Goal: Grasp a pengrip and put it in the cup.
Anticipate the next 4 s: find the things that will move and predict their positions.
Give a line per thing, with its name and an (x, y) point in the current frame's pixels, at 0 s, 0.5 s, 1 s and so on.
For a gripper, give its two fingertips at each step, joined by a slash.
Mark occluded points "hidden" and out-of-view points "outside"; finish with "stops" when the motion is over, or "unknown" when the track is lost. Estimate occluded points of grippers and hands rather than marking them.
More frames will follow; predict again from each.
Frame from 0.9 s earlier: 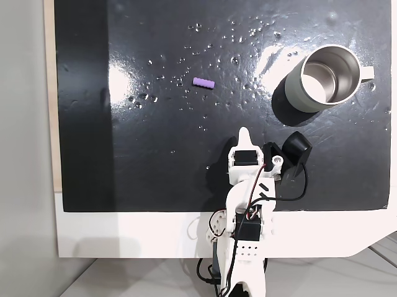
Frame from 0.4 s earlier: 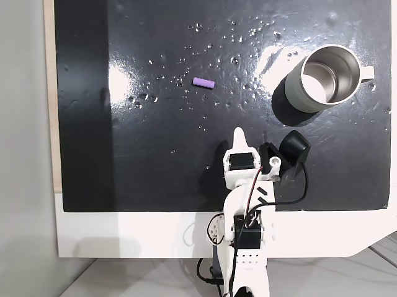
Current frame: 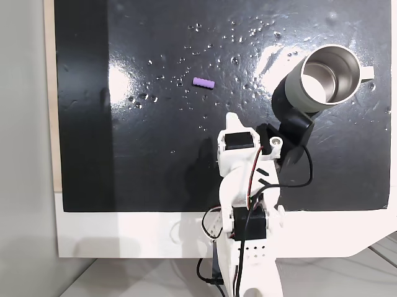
purple pen grip: (203, 83) (203, 83) hidden hidden hidden hidden hidden hidden (308, 92)
gripper: (233, 113)/(233, 113) (212, 95)/(214, 83) (205, 94)/(208, 77) (205, 92)/(208, 77) (205, 93)/(209, 79) (205, 91)/(205, 90) (213, 91)/(213, 90) (267, 96)/(268, 95) (322, 89)/(322, 88)

